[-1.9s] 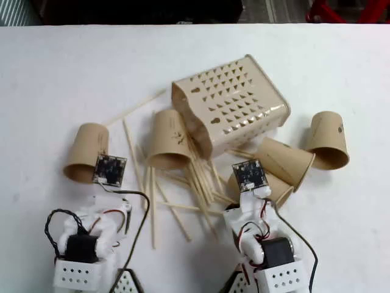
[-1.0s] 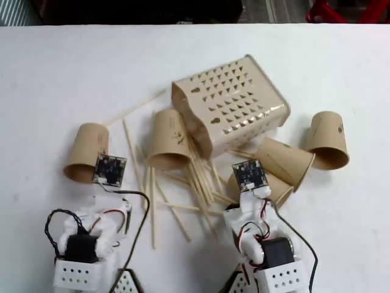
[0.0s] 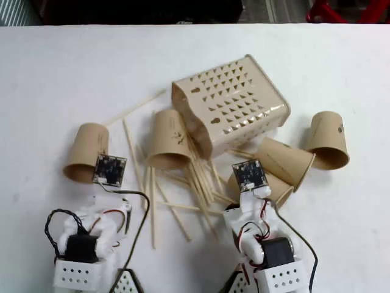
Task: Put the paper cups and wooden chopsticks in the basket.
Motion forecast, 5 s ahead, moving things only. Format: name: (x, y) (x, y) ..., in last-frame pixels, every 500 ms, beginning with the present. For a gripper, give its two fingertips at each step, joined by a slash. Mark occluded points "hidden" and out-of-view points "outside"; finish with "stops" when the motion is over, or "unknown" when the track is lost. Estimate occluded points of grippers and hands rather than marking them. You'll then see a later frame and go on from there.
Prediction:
right gripper: (241, 200)/(250, 198) (241, 200)/(250, 198) (242, 200)/(250, 198) (276, 182)/(287, 181) (308, 159)/(321, 158) (318, 147)/(329, 142) (319, 149)/(329, 144) (314, 140)/(324, 134) (278, 134)/(287, 128) (234, 130)/(243, 123) (200, 125)/(209, 118)

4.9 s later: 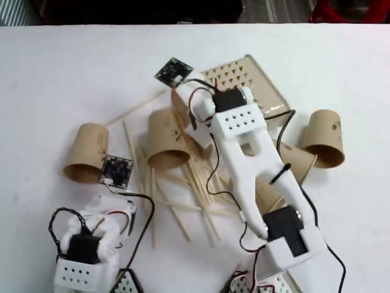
beige plastic basket: (230, 106) (233, 101) (237, 99) (237, 99) (243, 96) (254, 93) (256, 92) (256, 92) (255, 91) (247, 97) (237, 104)
brown paper cup: (286, 163) (286, 163) (286, 163) (286, 163) (287, 163) (291, 163) stops
right gripper: (199, 126)/(207, 119) (208, 121)/(216, 114) (218, 114)/(227, 106) (204, 135)/(213, 128) (215, 142)/(224, 136) (245, 134)/(255, 126) (249, 130)/(264, 118) (251, 130)/(276, 106) (254, 127)/(271, 109) (252, 126)/(266, 112) (250, 126)/(262, 115)

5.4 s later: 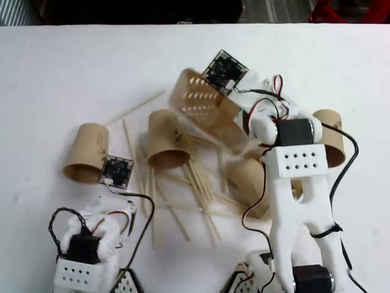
beige plastic basket: (229, 110) (236, 102) (244, 95) (251, 87) (251, 88) (247, 92) (241, 96) stops
brown paper cup: (291, 166) (290, 168) (289, 170) stops
right gripper: (249, 126)/(260, 118) (253, 112)/(264, 104) (258, 97)/(268, 90) (262, 83)/(272, 76) (235, 87)/(244, 80) (216, 92)/(225, 84) (214, 93)/(223, 84) (234, 99)/(244, 91) (283, 123)/(293, 115) (308, 148)/(322, 137) (306, 150)/(329, 135)

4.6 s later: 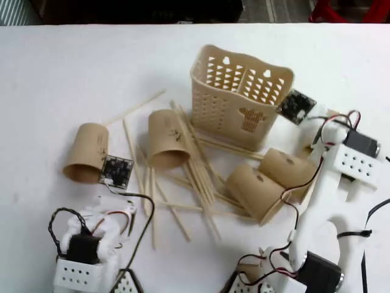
brown paper cup: (324, 139) (322, 138) (326, 139) (345, 125) (335, 102) (301, 83) (266, 63) (264, 85) (263, 93) stops
brown paper cup: (288, 174) (290, 172) (283, 182) (275, 192) (273, 194) stops
brown paper cup: (256, 193) (257, 192) (248, 198) (238, 203) stops
right gripper: (307, 151)/(326, 138) (306, 150)/(330, 134) (316, 146)/(334, 132) (345, 128)/(358, 117) (344, 106)/(357, 98) (317, 87)/(329, 82) (290, 68)/(301, 66) (284, 83)/(297, 80) (283, 111)/(297, 106) (281, 160)/(296, 151) (278, 203)/(292, 191)

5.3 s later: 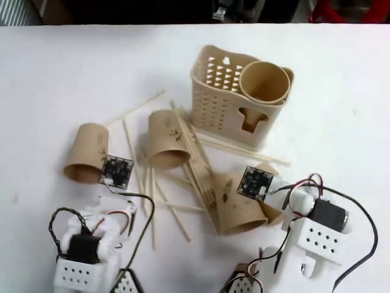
brown paper cup: (274, 193) (294, 188) (314, 182) (325, 160) (313, 117) (278, 84) (263, 75) (264, 82) (264, 89) stops
brown paper cup: (238, 203) (248, 195) (258, 186) (265, 180) (267, 180) (264, 182) (263, 182) (263, 182) (264, 182) (258, 184) (253, 186)
right gripper: (278, 210)/(294, 196) (294, 198)/(309, 186) (311, 187)/(324, 175) (326, 162)/(339, 151) (331, 118)/(345, 111) (300, 91)/(313, 87) (285, 86)/(297, 81) (289, 123)/(303, 116) (293, 161)/(310, 150) (279, 178)/(297, 164) (265, 195)/(285, 179)

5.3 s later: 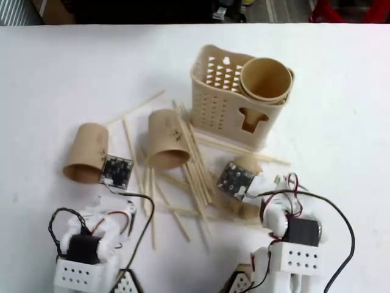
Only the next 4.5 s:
brown paper cup: (250, 187) (258, 199) (263, 203) (264, 201) (264, 201) (264, 201) (258, 191) (256, 166) (260, 121) (264, 75)
brown paper cup: (168, 140) (168, 140) (168, 140) (168, 140) (168, 139) (171, 138) (165, 137) (161, 137) stops
left gripper: (109, 197)/(118, 199) (108, 187)/(118, 189) (108, 166)/(123, 171) (121, 145)/(139, 155) (141, 144)/(160, 156) (148, 140)/(163, 151) (142, 141)/(155, 151) (138, 141)/(150, 151) stops
right gripper: (256, 206)/(277, 187) (269, 201)/(283, 190) (276, 198)/(288, 189) (278, 197)/(289, 188) (278, 197)/(289, 188) (278, 197)/(289, 188) (277, 183)/(290, 174) (278, 159)/(291, 150) (283, 119)/(295, 113) (287, 79)/(299, 75)

